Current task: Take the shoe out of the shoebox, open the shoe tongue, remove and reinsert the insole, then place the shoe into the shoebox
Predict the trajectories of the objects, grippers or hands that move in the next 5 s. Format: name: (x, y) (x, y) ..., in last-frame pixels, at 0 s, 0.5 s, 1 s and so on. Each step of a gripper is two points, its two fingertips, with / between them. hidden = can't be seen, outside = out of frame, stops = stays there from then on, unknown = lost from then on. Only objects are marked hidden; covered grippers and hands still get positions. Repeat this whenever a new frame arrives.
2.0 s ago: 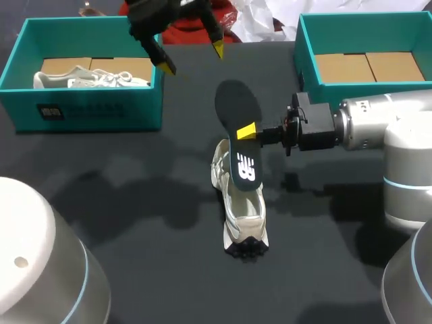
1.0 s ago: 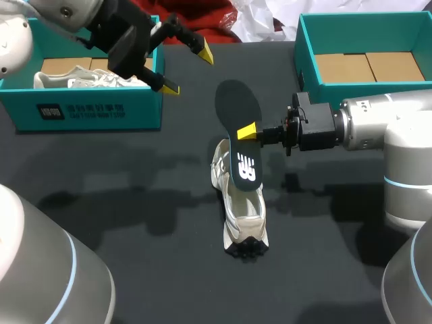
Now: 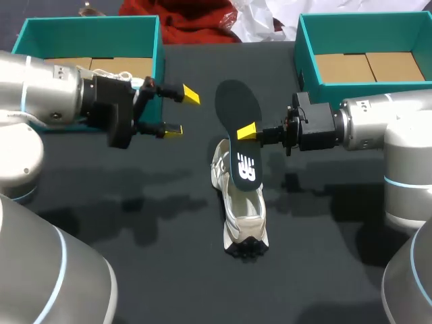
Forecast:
black insole: (240, 134) (240, 134) (236, 136) (235, 136) (234, 136) (233, 136) (230, 138) (223, 142) (216, 147) (215, 153) (217, 159)
robot's left gripper: (197, 103)/(182, 130) (200, 103)/(190, 132) (216, 108)/(211, 133) (233, 111)/(229, 126) (237, 115)/(235, 124) (238, 122)/(238, 123) (232, 123)/(231, 125) (212, 132)/(212, 134) (204, 131)/(203, 133) (219, 142)/(218, 144) (223, 155)/(222, 158)
robot's right gripper: (237, 136)/(237, 138) (237, 136)/(237, 138) (232, 138)/(232, 139) (231, 137)/(231, 138) (230, 136)/(230, 137) (230, 137)/(230, 139) (241, 133)/(241, 146) (258, 134)/(256, 153) (280, 143)/(274, 151) (309, 171)/(303, 165) (316, 180)/(313, 165)

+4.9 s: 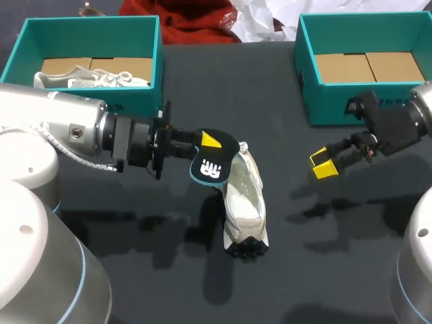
black insole: (215, 157) (225, 167) (230, 173) (236, 178) (241, 182) (246, 186) (242, 191) (238, 195) (242, 198) (248, 200) (250, 201)
robot's left gripper: (219, 149)/(219, 151) (227, 161)/(226, 164) (235, 183)/(235, 186) (240, 187)/(239, 190) (254, 193)/(254, 196) (254, 194)/(254, 197) (247, 198)/(247, 201) (242, 202)/(242, 204) (247, 204)/(247, 207) (259, 205)/(259, 208) (258, 204)/(258, 207)
robot's right gripper: (314, 175)/(311, 163) (324, 198)/(324, 178) (313, 212)/(311, 180) (308, 218)/(305, 186) (291, 214)/(286, 183) (285, 216)/(280, 185) (278, 224)/(274, 193) (273, 224)/(270, 194) stops

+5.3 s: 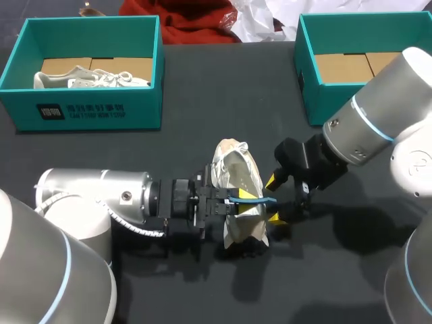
black insole: (249, 200) (244, 200) (241, 200) (239, 199) (241, 196) (243, 197) (246, 200) (246, 198) (244, 195) (242, 193) (241, 191)
robot's left gripper: (257, 203)/(257, 205) (250, 204)/(250, 206) (245, 202)/(246, 205) (242, 200)/(242, 202) (244, 197)/(244, 199) (244, 189)/(246, 203) (256, 195)/(257, 206) (254, 202)/(254, 204) (249, 196)/(250, 198) (256, 196)/(257, 203) (252, 203)/(252, 205)

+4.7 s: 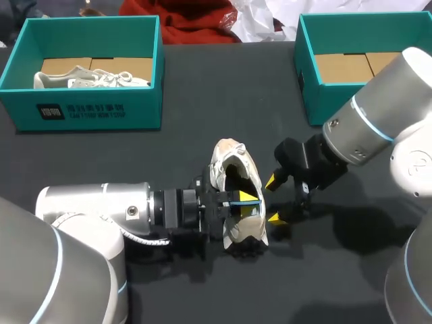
robot's left gripper: (257, 202)/(257, 206) (249, 199)/(250, 201) (252, 192)/(253, 201) (250, 191)/(252, 206) (249, 201)/(249, 203) (251, 195)/(251, 201) (243, 195)/(244, 208) (243, 202)/(243, 203) (248, 194)/(248, 204) (236, 195)/(234, 210) (222, 189)/(218, 203)
robot's right gripper: (271, 223)/(268, 193) (271, 223)/(268, 193) (271, 223)/(268, 193) (271, 223)/(268, 193) (271, 223)/(268, 193) (271, 223)/(268, 193) (271, 223)/(268, 193) (271, 223)/(268, 193) (271, 223)/(268, 193) (274, 223)/(272, 193) (302, 214)/(299, 186)

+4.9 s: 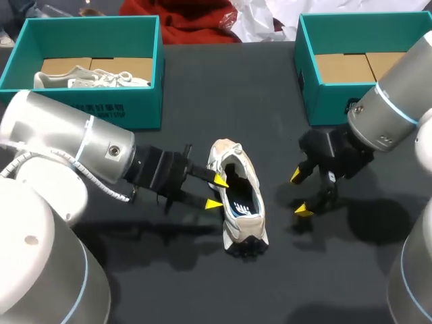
robot's left gripper: (226, 191)/(221, 205) (213, 181)/(207, 193) (194, 178)/(194, 178) (194, 179)/(193, 179) (208, 181)/(208, 181) (216, 188)/(216, 188) (226, 197)/(226, 197) (226, 203)/(226, 203) (228, 210)/(228, 210) (233, 206)/(233, 206) (230, 213)/(229, 213)
robot's right gripper: (297, 216)/(293, 187) (309, 216)/(306, 186) (328, 213)/(325, 184) (337, 216)/(333, 185) (352, 211)/(351, 181) stops

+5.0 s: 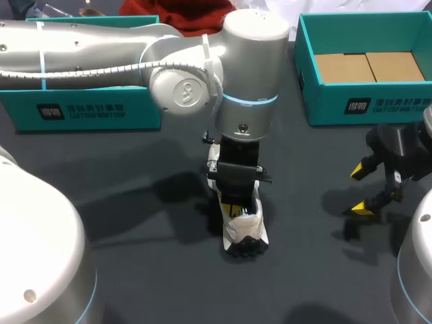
robot's left gripper: (230, 213)/(229, 213) (232, 223)/(232, 223) (237, 219)/(237, 219) (231, 228)/(231, 228) (240, 222)/(240, 222) (243, 232)/(243, 232) (247, 221)/(247, 221) (233, 223)/(233, 223) (242, 224)/(242, 224) (245, 205)/(245, 205) (238, 203)/(238, 203)

